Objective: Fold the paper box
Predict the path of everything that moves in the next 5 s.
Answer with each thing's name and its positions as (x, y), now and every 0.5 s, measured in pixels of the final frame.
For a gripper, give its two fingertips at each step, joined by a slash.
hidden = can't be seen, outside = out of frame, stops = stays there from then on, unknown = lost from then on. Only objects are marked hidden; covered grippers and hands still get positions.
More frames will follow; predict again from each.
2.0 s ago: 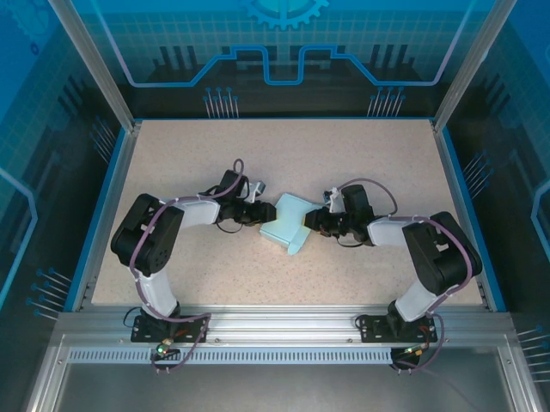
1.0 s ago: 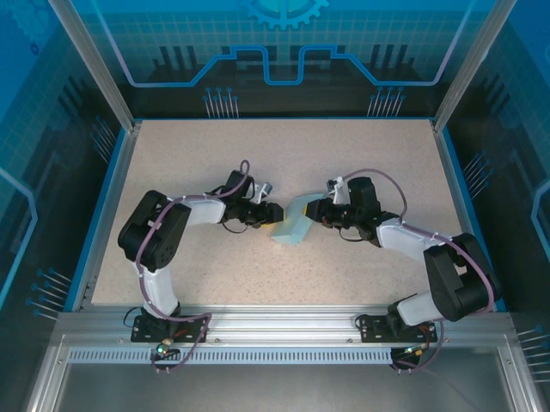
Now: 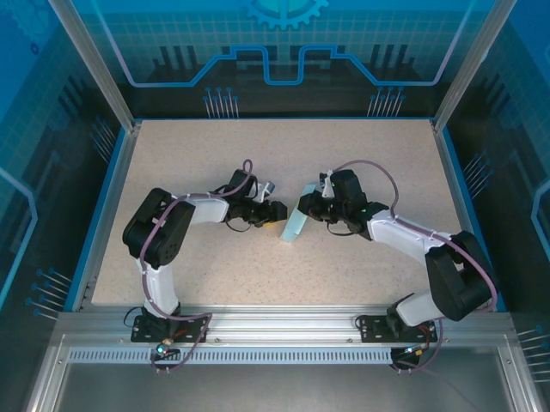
light blue paper box: (300, 212) (300, 211) (301, 210) (301, 210) (302, 209) (302, 207) (297, 200) (290, 204) (288, 212) stops
robot's left gripper: (277, 221)/(288, 218) (264, 213)/(279, 210) (270, 215)/(289, 225) (286, 219)/(304, 235) (288, 217)/(301, 229) (290, 217)/(299, 225) (281, 209)/(290, 217) (273, 208)/(280, 216) (270, 218)/(276, 227) stops
robot's right gripper: (298, 205)/(300, 206) (298, 203)/(300, 204) (299, 201)/(301, 202) (299, 201)/(301, 202) (299, 200)/(301, 201) (301, 197)/(308, 200) (316, 179)/(328, 180) (320, 174)/(333, 164) (317, 192)/(325, 176) (310, 200)/(314, 186) (309, 190)/(312, 180)

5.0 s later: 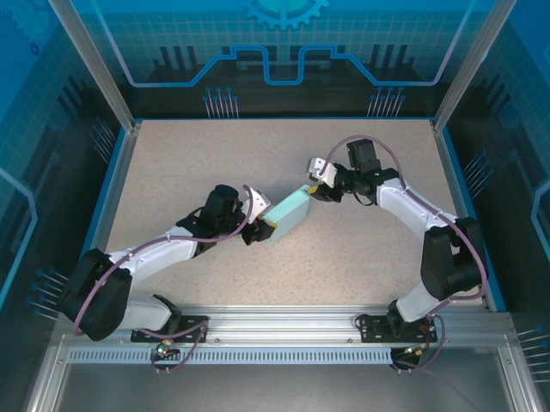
robot's left gripper: (269, 217)/(275, 226) (269, 218)/(275, 227) (273, 219)/(279, 228) (276, 219)/(282, 228) (277, 218)/(283, 227) (277, 218)/(283, 226) (275, 217)/(283, 228) (269, 213)/(282, 229) (254, 213)/(269, 223) (259, 221)/(268, 227) (262, 222)/(266, 225)
robot's right gripper: (309, 190)/(312, 180) (307, 189)/(308, 188) (310, 191)/(310, 191) (312, 190)/(312, 190) (313, 190)/(313, 190) (314, 192)/(315, 192) stops

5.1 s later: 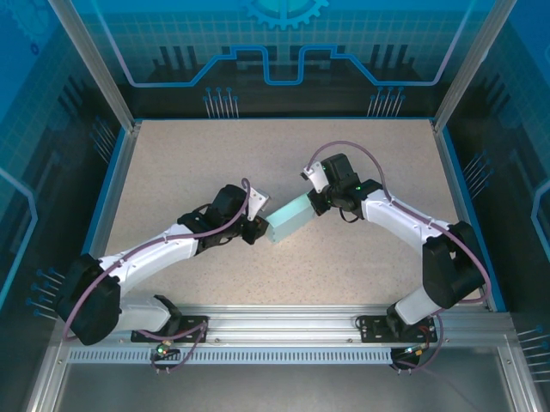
robot's left gripper: (262, 221)/(266, 224) (262, 219)/(265, 221) (263, 217)/(265, 218) (262, 211)/(263, 211) (263, 211)/(264, 211) (264, 211)/(265, 211) (265, 210)/(266, 210) (266, 209)/(266, 209) (266, 209)/(266, 209) (264, 212)/(265, 212) (261, 217)/(267, 216)

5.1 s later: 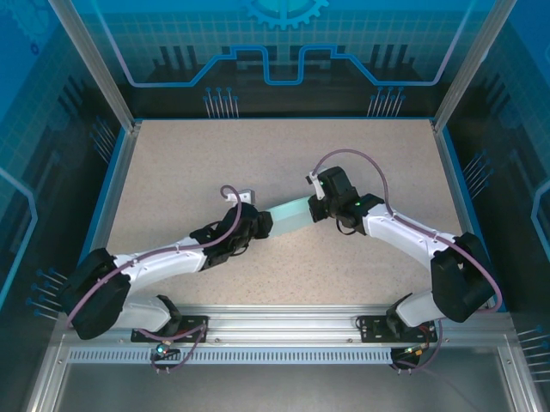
robot's right gripper: (315, 201)/(315, 201) (314, 201)/(315, 201) (314, 201)/(314, 201) (314, 201)/(315, 201) (316, 203)/(318, 202) (316, 204)/(324, 201) (313, 195)/(325, 190) (312, 198)/(324, 195) (312, 202)/(323, 199) stops

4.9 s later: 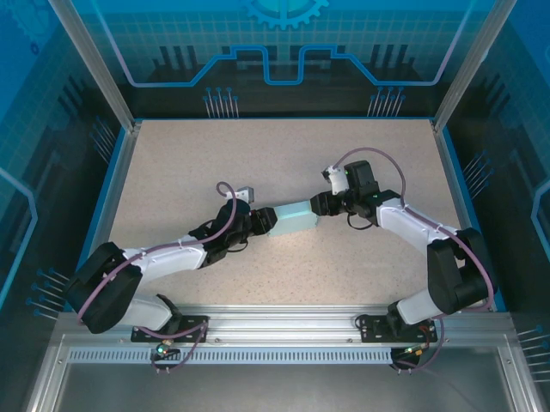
light blue paper box: (291, 218) (291, 218) (291, 216) (292, 215) (293, 215) (293, 214) (293, 214) (292, 213) (294, 211) (296, 204) (296, 185)
robot's left gripper: (262, 216)/(273, 213) (263, 216)/(273, 214) (264, 214)/(273, 211) (265, 212)/(273, 210) (265, 211)/(274, 209) (257, 212)/(273, 209) (255, 210)/(270, 207) (261, 209)/(270, 208) (265, 208)/(273, 206) (269, 200)/(276, 199) (269, 182)/(277, 179)
robot's right gripper: (312, 204)/(322, 201) (313, 206)/(323, 203) (313, 207)/(323, 204) (314, 207)/(323, 205) (314, 207)/(322, 205) (314, 200)/(324, 198) (314, 206)/(325, 204) (314, 210)/(324, 208) (314, 207)/(322, 206) (314, 197)/(321, 196) (313, 177)/(320, 177)

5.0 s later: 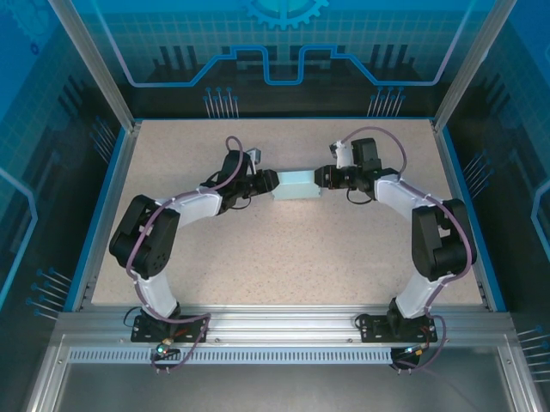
light blue paper box: (296, 185) (296, 186) (296, 189) (297, 192) stops
robot's left gripper: (269, 182)/(277, 179) (270, 183)/(278, 181) (270, 191)/(280, 189) (270, 201)/(280, 199) (269, 208)/(280, 205) (266, 205)/(277, 203) (246, 193)/(261, 193) (211, 192)/(239, 193) (189, 188)/(221, 187) (167, 191)/(200, 187) (165, 197)/(195, 193)
robot's right gripper: (313, 177)/(320, 177) (315, 182)/(321, 181) (315, 189)/(322, 188) (313, 199)/(321, 197) (313, 209)/(322, 208) (319, 201)/(329, 200) (326, 186)/(339, 180) (344, 189)/(377, 180) (364, 194)/(398, 190) (379, 198)/(411, 205) (375, 197)/(406, 201)

